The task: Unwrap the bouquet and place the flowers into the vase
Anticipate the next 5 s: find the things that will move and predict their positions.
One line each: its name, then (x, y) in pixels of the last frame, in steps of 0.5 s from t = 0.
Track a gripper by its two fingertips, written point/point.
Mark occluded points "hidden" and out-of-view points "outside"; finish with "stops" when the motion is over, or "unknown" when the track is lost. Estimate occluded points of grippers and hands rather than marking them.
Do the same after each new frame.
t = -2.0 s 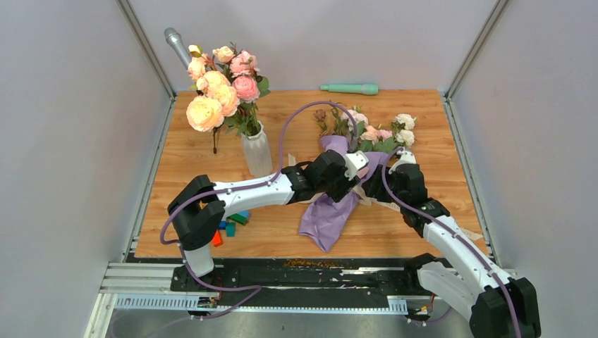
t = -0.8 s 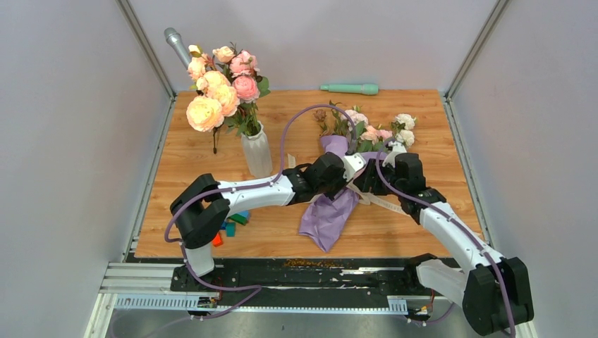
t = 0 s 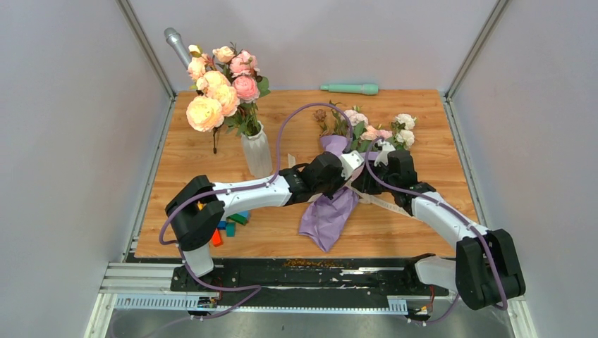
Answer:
robot's left gripper: (339, 183)/(339, 183) (329, 179)/(329, 179) (312, 175)/(312, 175) (309, 168)/(322, 182) (348, 171)/(357, 189) (351, 181)/(358, 196) (350, 185)/(353, 192) (350, 186)/(352, 189) (347, 186)/(347, 186) (328, 169)/(328, 169) (314, 164)/(314, 164)
robot's right gripper: (352, 183)/(356, 183) (368, 181)/(368, 181) (386, 195)/(387, 196) (386, 185)/(400, 195) (378, 185)/(396, 192) (374, 184)/(392, 190) (373, 184)/(390, 190) (371, 184)/(389, 190) (368, 184)/(385, 188) (367, 178)/(385, 182) (357, 171)/(375, 173)

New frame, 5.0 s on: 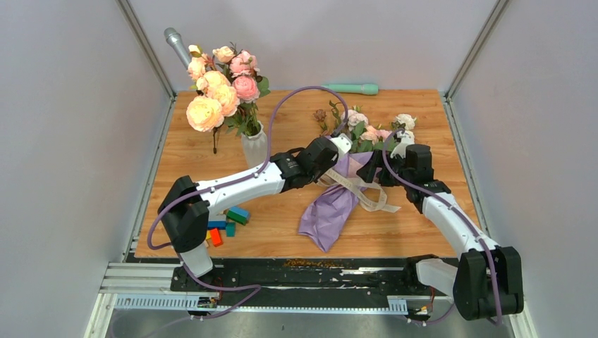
robot's left gripper: (315, 164)/(315, 164) (301, 165)/(301, 165) (296, 169)/(296, 169) (295, 162)/(306, 175) (328, 173)/(343, 190) (340, 179)/(356, 195) (346, 182)/(357, 192) (349, 187)/(354, 192) (349, 187)/(352, 189) (349, 181)/(349, 181) (331, 162)/(331, 162)
robot's right gripper: (358, 172)/(376, 174) (352, 176)/(370, 179) (352, 182)/(369, 185) (356, 181)/(366, 183) (363, 178)/(366, 179) (370, 179)/(373, 180) (370, 182)/(374, 182) (371, 182)/(374, 182) (371, 182)/(374, 182) (372, 183)/(374, 184) (389, 180)/(390, 180)

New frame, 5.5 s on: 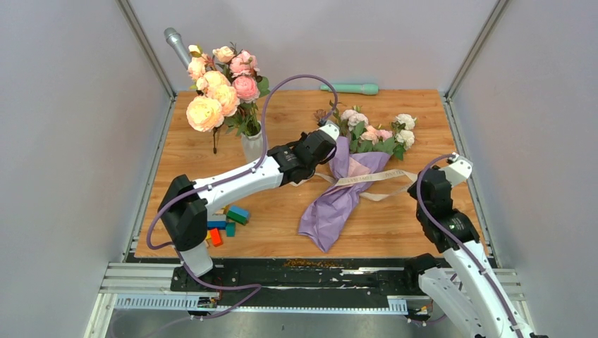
purple and pink wrapping paper: (342, 190) (342, 190) (342, 190) (342, 190) (342, 190) (342, 190) (344, 187) (349, 178) stops
bunch of small pink and white flowers: (366, 136) (366, 136) (366, 136) (366, 136) (366, 136) (366, 136) (367, 134) (371, 127) stops
cream ribbon: (361, 182) (360, 187) (359, 193) stops
robot's left gripper: (298, 152)/(298, 152) (289, 151)/(293, 154) (301, 156)/(319, 173) (317, 162)/(336, 182) (312, 179)/(329, 199) (312, 181)/(330, 200) (311, 181)/(329, 200) (309, 180)/(327, 198) (309, 177)/(327, 196) (307, 169)/(327, 189) (306, 168)/(326, 188)
robot's right gripper: (421, 179)/(421, 180) (425, 184)/(440, 199) (408, 182)/(431, 198) (371, 184)/(394, 191) (348, 208)/(365, 213) (342, 211)/(353, 215) (348, 205)/(349, 205) (355, 195)/(356, 195) (354, 188)/(365, 189) (348, 175)/(364, 179) (344, 173)/(355, 180)

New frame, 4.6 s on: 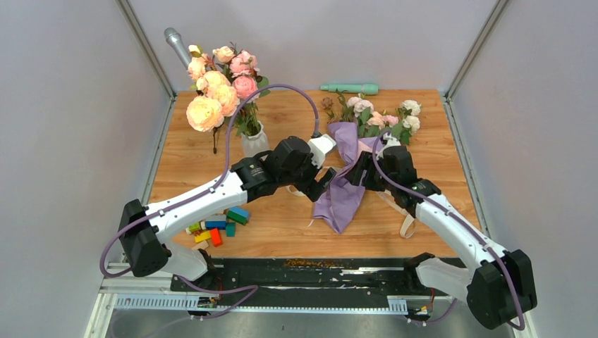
robot's left gripper: (307, 169)/(327, 189) (306, 168)/(326, 188) (305, 167)/(325, 187) (305, 167)/(325, 186) (305, 168)/(326, 186) (317, 179)/(336, 193) (319, 181)/(338, 195) (318, 185)/(335, 197) (317, 186)/(334, 197) (322, 185)/(337, 193) (333, 179)/(346, 186)
robot's right gripper: (347, 175)/(362, 179) (344, 173)/(355, 180) (348, 172)/(354, 175) (362, 165)/(363, 165) (377, 181)/(377, 182) (371, 182)/(376, 184) (347, 179)/(355, 183) (343, 171)/(352, 176) (344, 171)/(345, 171) (358, 178)/(358, 178) (364, 182)/(365, 182)

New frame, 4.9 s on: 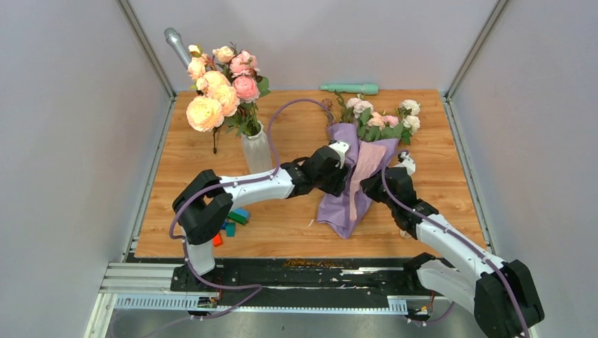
purple and pink wrapping paper: (355, 178) (359, 180) (370, 187) (374, 189) stops
robot's left gripper: (331, 181)/(345, 188) (340, 178)/(341, 179) (330, 179)/(330, 179) (332, 179)/(332, 179) (333, 179)/(334, 179) (333, 165)/(349, 171) (337, 164)/(356, 171) (342, 173)/(342, 174) (335, 176)/(339, 178) (341, 163)/(361, 179) (353, 199)/(368, 223)
robot's right gripper: (362, 182)/(363, 182) (376, 188)/(377, 188) (405, 206)/(406, 206) (413, 224)/(413, 225) (416, 213)/(424, 226) (412, 188)/(429, 203) (388, 186)/(395, 191) (396, 199)/(403, 205) (399, 198)/(407, 208) (396, 187)/(411, 200) (395, 188)/(413, 202)

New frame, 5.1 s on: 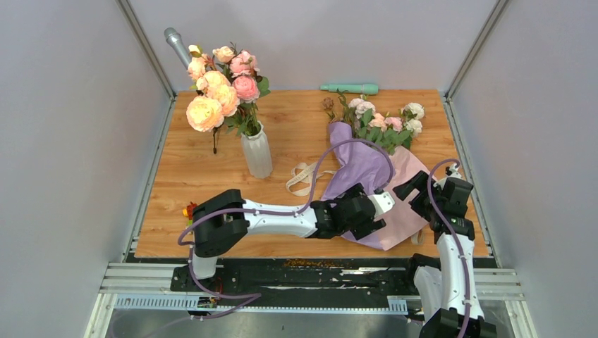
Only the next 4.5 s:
purple and pink wrapping paper: (376, 190) (376, 190) (375, 190) (371, 189) (370, 190) (374, 190) (374, 190) (372, 190) (368, 190) (362, 190)
robot's left gripper: (352, 199)/(366, 222) (347, 194)/(353, 201) (333, 188)/(333, 188) (312, 192)/(313, 192) (301, 190)/(310, 192) (312, 181)/(335, 194) (353, 172)/(373, 190) (358, 178)/(358, 179) (323, 167)/(323, 167) (300, 168)/(300, 168)
robot's right gripper: (395, 188)/(412, 202) (392, 191)/(409, 204) (381, 198)/(397, 210) (378, 198)/(391, 208) (377, 199)/(390, 209) (377, 198)/(388, 207) (378, 194)/(389, 202) (383, 192)/(394, 200) (382, 200)/(392, 209) (385, 194)/(395, 204)

